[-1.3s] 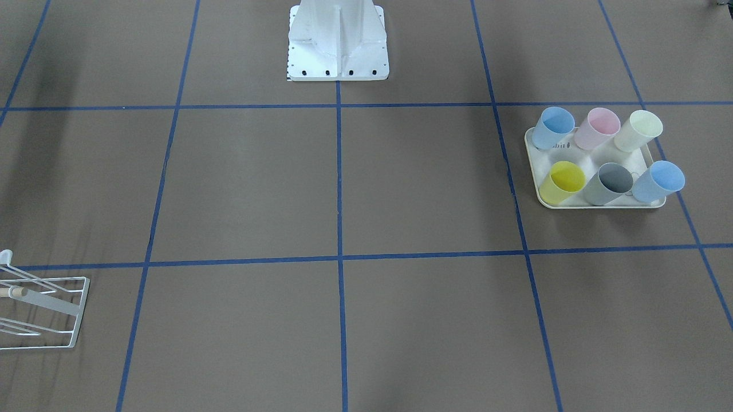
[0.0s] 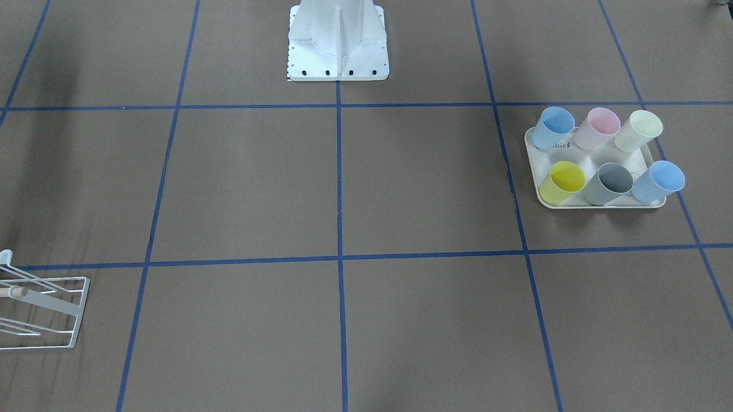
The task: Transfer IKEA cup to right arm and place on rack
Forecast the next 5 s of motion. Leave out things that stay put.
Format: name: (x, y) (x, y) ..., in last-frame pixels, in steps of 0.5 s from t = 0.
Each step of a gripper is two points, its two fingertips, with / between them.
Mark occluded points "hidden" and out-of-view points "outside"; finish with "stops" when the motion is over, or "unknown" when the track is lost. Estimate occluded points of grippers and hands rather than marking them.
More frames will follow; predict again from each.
light blue cup: (659, 182) (659, 182) (659, 182) (659, 182) (658, 181) (657, 181) (656, 180) (669, 181) (685, 183) (679, 184) (631, 184)
robot's left gripper: outside outside outside outside/(698, 163) (712, 173)/(676, 169) (690, 175)/(671, 173) (679, 176)/(677, 175) (684, 175)/(683, 175) (719, 172)/(718, 172) (715, 178)/(714, 178) (690, 179)/(689, 179)
robot's right gripper: outside outside (57, 120)/(7, 133) (85, 125)/(37, 136) (87, 125)/(39, 137) (87, 125)/(39, 137) (87, 125)/(40, 137) (96, 127)/(48, 141) (133, 145)/(82, 165) (185, 163)/(134, 191) (224, 179)/(170, 209)

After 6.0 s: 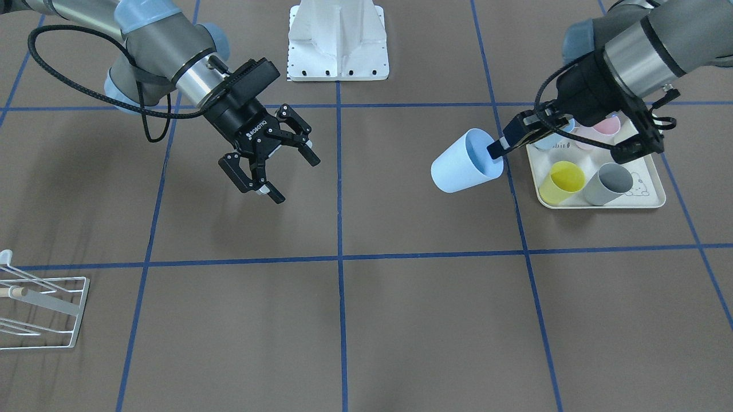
light blue cup: (466, 161) (422, 145) (391, 139) (368, 140) (353, 140) (352, 138) (351, 136) (339, 142) (319, 155) (300, 168) (242, 180)
robot's left gripper: (490, 152)/(490, 153) (426, 131)/(425, 131) (387, 131)/(386, 131) (381, 132)/(380, 132) (379, 135)/(378, 135) (375, 133)/(374, 133) (375, 132)/(373, 132) (375, 132)/(373, 132) (387, 130)/(363, 129) (431, 144)/(393, 143) (549, 186)/(514, 183)
robot's right gripper: (316, 165)/(284, 200) (330, 161)/(302, 197) (349, 148)/(322, 184) (355, 140)/(330, 175) (360, 137)/(336, 170) (360, 143)/(340, 169) (361, 141)/(341, 169) (359, 148)/(341, 170) (354, 152)/(335, 174) (320, 176)/(300, 197) (257, 184)/(231, 202)

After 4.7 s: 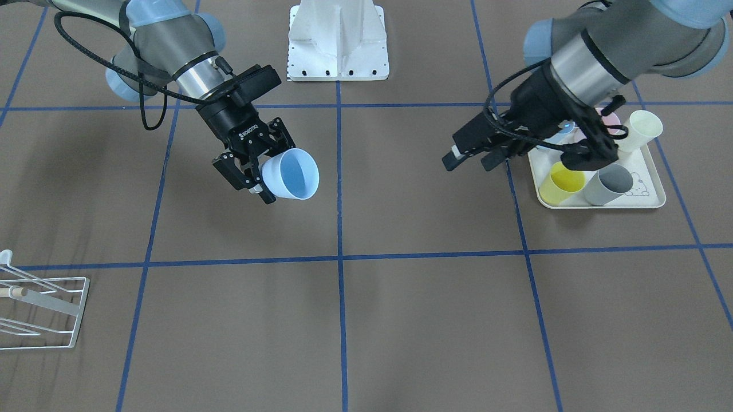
light blue cup: (290, 174) (196, 186) hidden hidden hidden hidden hidden hidden hidden hidden (6, 269)
robot's left gripper: (483, 166)/(447, 164) (614, 195)/(578, 191) (680, 191)/(641, 185) (683, 183)/(645, 177) stops
robot's right gripper: (296, 181)/(274, 201) (200, 189)/(171, 206) (67, 208)/(37, 225) outside outside outside outside outside outside outside outside

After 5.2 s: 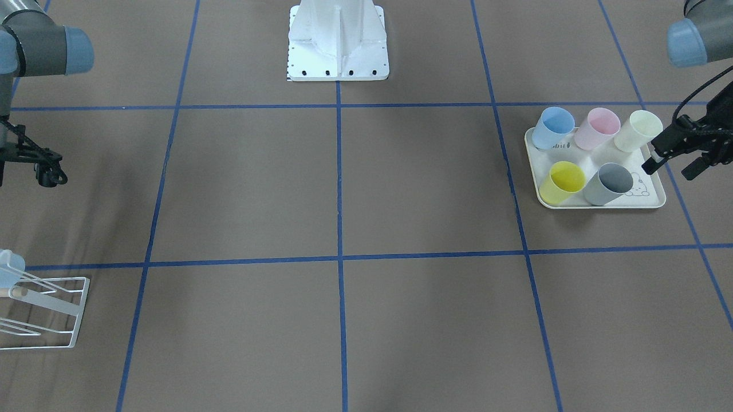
grey cup: (608, 184) (608, 184) (608, 184) (608, 184) (608, 184) (608, 184) (611, 184) (618, 184) (623, 185) (627, 186) (596, 174)
robot's left gripper: (685, 177)/(647, 171) (699, 166)/(659, 158) (728, 155)/(684, 151) (684, 160)/(643, 158) (661, 175)/(621, 175) (646, 184)/(614, 184) (635, 185)/(619, 185) (625, 179)/(624, 179) (662, 183)/(661, 183) (656, 182)/(655, 182) (608, 166)/(607, 166)
robot's right gripper: outside (38, 221)/(0, 247) (104, 189)/(50, 217) (136, 175)/(83, 204) (145, 173)/(92, 202) (146, 173)/(94, 202) (148, 173)/(96, 201) (149, 173)/(97, 201) (159, 170)/(109, 199) (187, 164)/(142, 196) (240, 171)/(204, 207)

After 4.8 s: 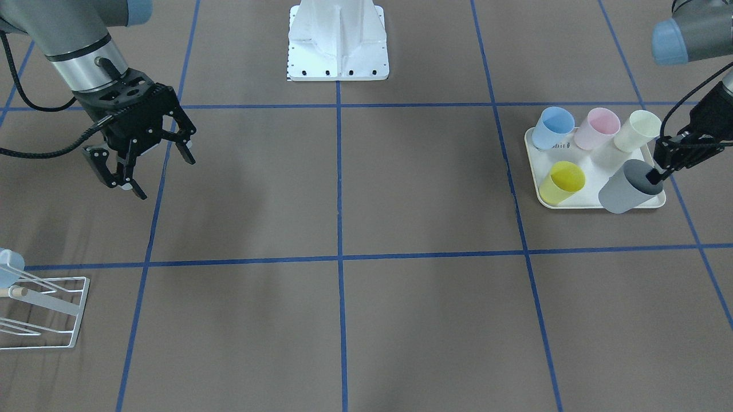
grey cup: (629, 187) (563, 161) (501, 140) (450, 132) (399, 124) (384, 124) (377, 124) (371, 119) stops
robot's left gripper: (633, 175)/(632, 175) (584, 156)/(583, 156) (511, 128)/(510, 128) (438, 114)/(437, 114) (415, 119)/(414, 119) (408, 121)/(407, 121) (399, 120)/(398, 120) (396, 116)/(395, 116) stops
robot's right gripper: (210, 167)/(170, 200) (257, 171)/(223, 208) (301, 162)/(274, 198) (346, 152)/(322, 187) (369, 131)/(347, 164) (376, 117)/(356, 150) (376, 118)/(356, 150) (375, 120)/(354, 153) (375, 122)/(355, 152) (375, 127)/(356, 153) (374, 130)/(356, 155)

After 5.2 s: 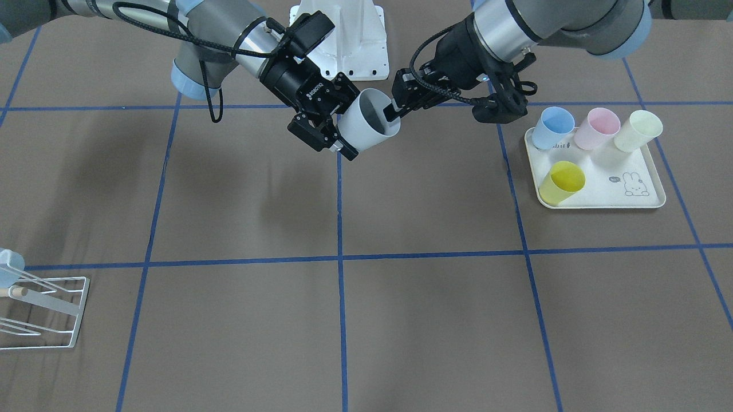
grey cup: (368, 120) (339, 146) (310, 172) (281, 198) hidden hidden hidden hidden hidden hidden hidden
robot's left gripper: (391, 116)/(388, 115) (408, 113)/(376, 109) (444, 132)/(408, 130) (541, 168)/(505, 162) (590, 169)/(552, 161) (616, 167)/(576, 157) stops
robot's right gripper: (374, 132)/(356, 155) (372, 134)/(355, 156) (352, 160)/(332, 182) (291, 199)/(265, 222) (196, 225)/(169, 249) (37, 258)/(23, 285) outside outside outside outside outside

